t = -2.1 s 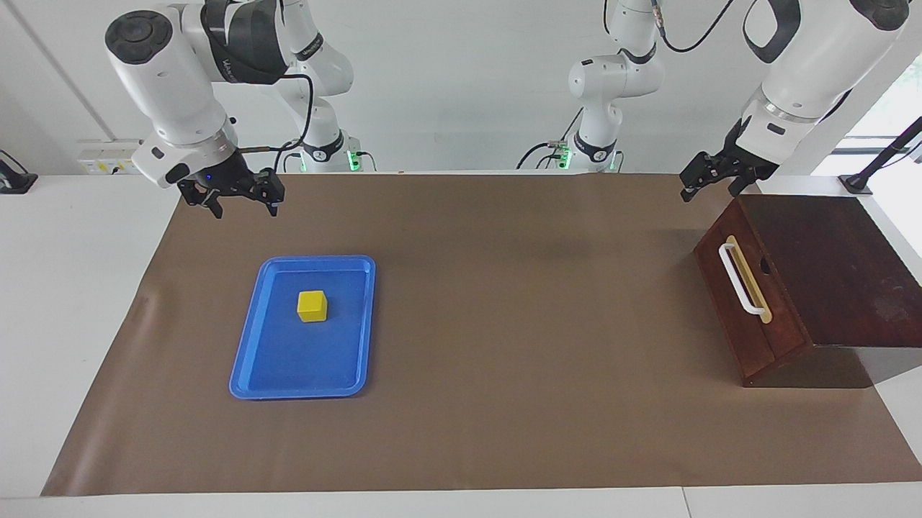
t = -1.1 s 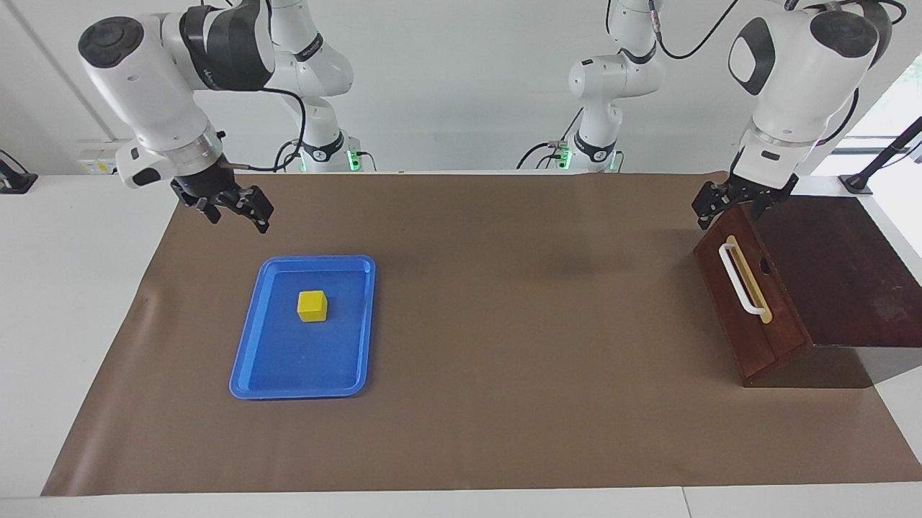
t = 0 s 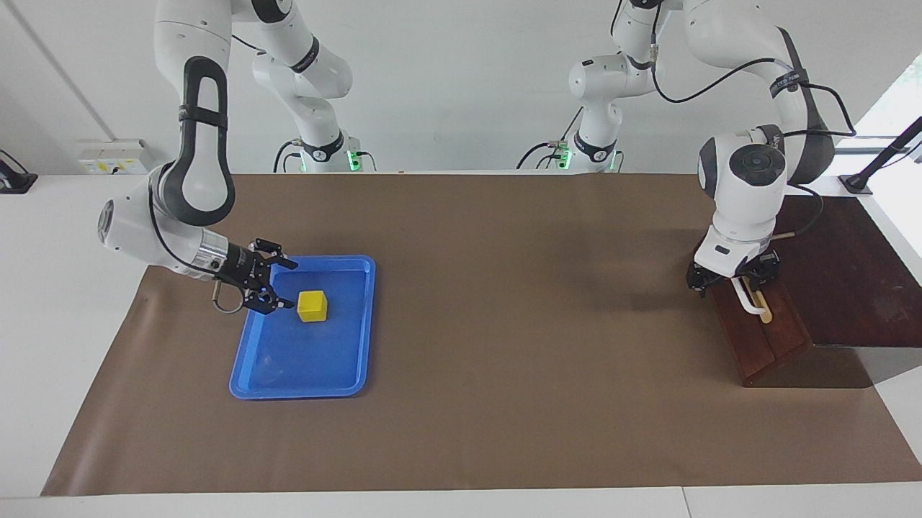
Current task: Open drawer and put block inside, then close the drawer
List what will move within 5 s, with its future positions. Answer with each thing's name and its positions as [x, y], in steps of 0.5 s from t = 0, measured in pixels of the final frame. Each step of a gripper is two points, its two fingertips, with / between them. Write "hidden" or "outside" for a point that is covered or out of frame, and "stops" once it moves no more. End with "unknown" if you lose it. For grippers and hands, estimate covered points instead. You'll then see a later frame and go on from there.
yellow block: [311, 305] [311, 305] [311, 305] [311, 305] [311, 305] [311, 305] [311, 305] [312, 305] [345, 302] [457, 291] [508, 275]
wooden drawer with white handle: [797, 283] [796, 283] [773, 283] [745, 283] [724, 283] stops
robot's left gripper: [706, 294]/[754, 288] [696, 299]/[743, 294] [664, 304]/[710, 300] [640, 304]/[684, 300] [609, 302]/[652, 298] [613, 302]/[656, 297] [620, 295]/[664, 288] [623, 281]/[659, 259] [623, 285]/[630, 248] [611, 281]/[600, 242] [556, 295]/[547, 256]
robot's right gripper: [295, 269]/[293, 305] [294, 281]/[291, 316] [306, 288]/[303, 322] [311, 292]/[309, 326] [310, 294]/[308, 327] [310, 295]/[307, 329] [311, 297]/[309, 327] [313, 304]/[313, 323] [334, 300]/[333, 322] [454, 286]/[455, 310] [502, 270]/[504, 292]

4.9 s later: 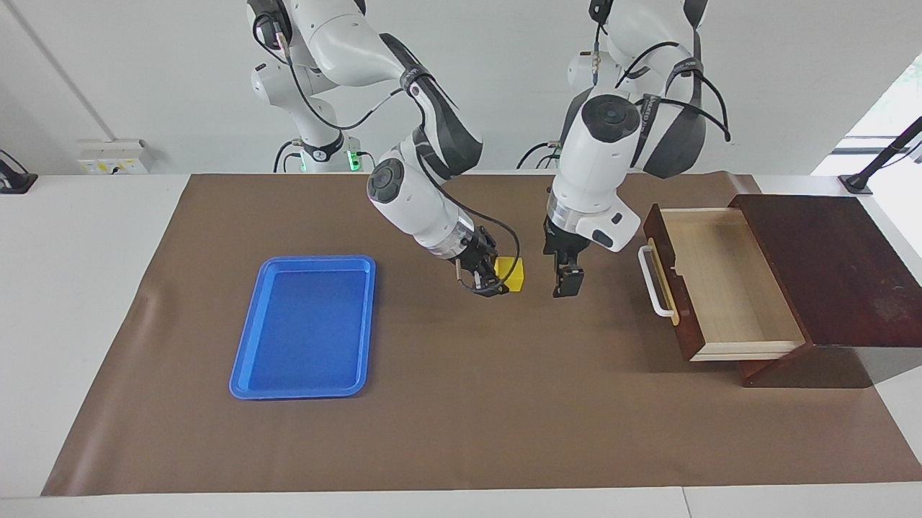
yellow block: [509, 275] [506, 277] [504, 279] [504, 280] [504, 281] [505, 281] [524, 276] [612, 262] [708, 259] [723, 264] [703, 265]
robot's left gripper: [562, 295]/[551, 255] [536, 299]/[530, 260] [516, 297]/[514, 260] [510, 294]/[509, 272] [510, 294]/[509, 272] [511, 294]/[509, 272] [521, 293]/[519, 271] [617, 279]/[612, 254] [747, 267]/[740, 243] [730, 278]/[721, 256] [713, 278]/[703, 257]
robot's right gripper: [503, 269]/[505, 291] [500, 273]/[502, 295] [500, 274]/[502, 296] [499, 275]/[501, 297] [499, 275]/[501, 297] [499, 275]/[501, 298] [496, 271]/[498, 304] [454, 283]/[458, 319] [349, 271]/[373, 296] [269, 216]/[316, 222] [220, 198]/[269, 199]

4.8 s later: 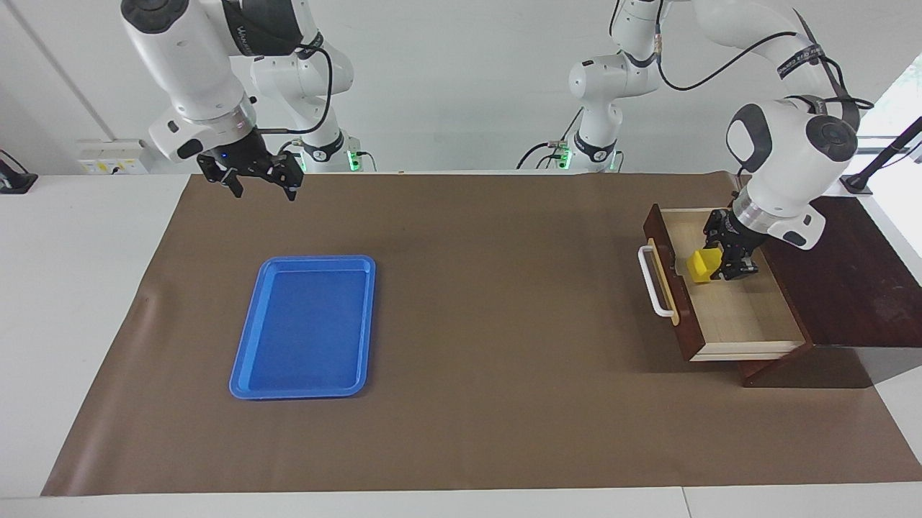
wooden drawer with white handle: [725, 283] [725, 283] [725, 283] [727, 283] [743, 283] [773, 283] [797, 283] stops
robot's left gripper: [716, 277]/[706, 256] [716, 279]/[703, 252] [695, 275]/[680, 239] [658, 290]/[651, 253] [685, 291]/[674, 254] [741, 290]/[725, 254] [770, 288]/[752, 252] [720, 248]/[732, 215] [685, 211]/[722, 193] [688, 202]/[731, 191] [690, 202]/[735, 195]
robot's right gripper: [239, 194]/[289, 197] [216, 205]/[264, 207] [217, 210]/[266, 213] stops

